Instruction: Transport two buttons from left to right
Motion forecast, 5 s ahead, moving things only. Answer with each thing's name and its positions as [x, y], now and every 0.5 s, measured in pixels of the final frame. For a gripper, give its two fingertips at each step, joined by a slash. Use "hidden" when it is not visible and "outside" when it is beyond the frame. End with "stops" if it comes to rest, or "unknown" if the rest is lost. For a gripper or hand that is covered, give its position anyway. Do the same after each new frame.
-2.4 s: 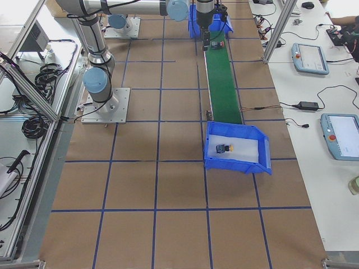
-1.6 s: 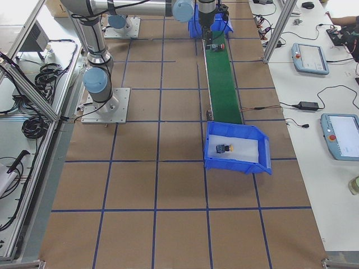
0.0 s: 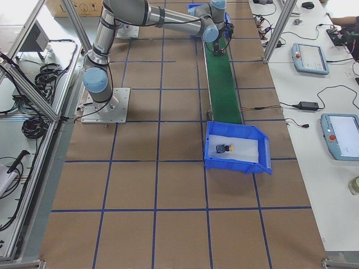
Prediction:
black push button with red cap: [219, 52] [219, 53] [220, 55] [220, 56] [220, 57] [225, 62] [231, 69] [234, 97] [242, 111] [249, 124] [249, 134]
robot's right gripper: [214, 46]/[215, 56] [214, 48]/[214, 57] [214, 49]/[214, 59] [214, 51]/[214, 60] [215, 56]/[215, 60] [221, 57]/[222, 61] [225, 67]/[227, 72] [228, 93]/[229, 99] [234, 113]/[236, 120] [245, 123]/[247, 129] [245, 134]/[247, 141]

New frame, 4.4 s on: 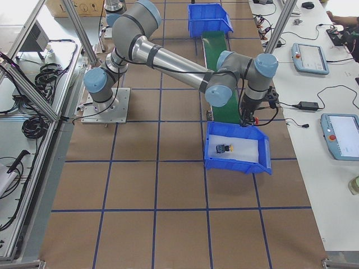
black push button with red cap: [249, 122] [249, 132] [249, 142] [250, 148] [250, 150] stops
robot's right gripper: [243, 120]/[244, 126] [246, 130]/[247, 137] [244, 141]/[245, 148] [244, 147]/[245, 153] [244, 149]/[245, 155] [244, 148]/[246, 155] [244, 146]/[246, 155] [247, 144]/[249, 155] [254, 121]/[257, 132] [250, 74]/[256, 84] [233, 42]/[242, 53]

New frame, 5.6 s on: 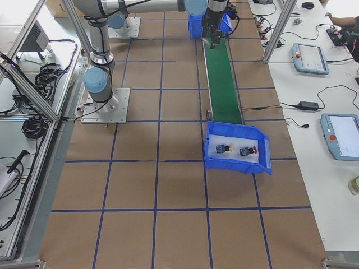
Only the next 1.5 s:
robot's right gripper: [204, 38]/[211, 49] [195, 39]/[200, 51] stops

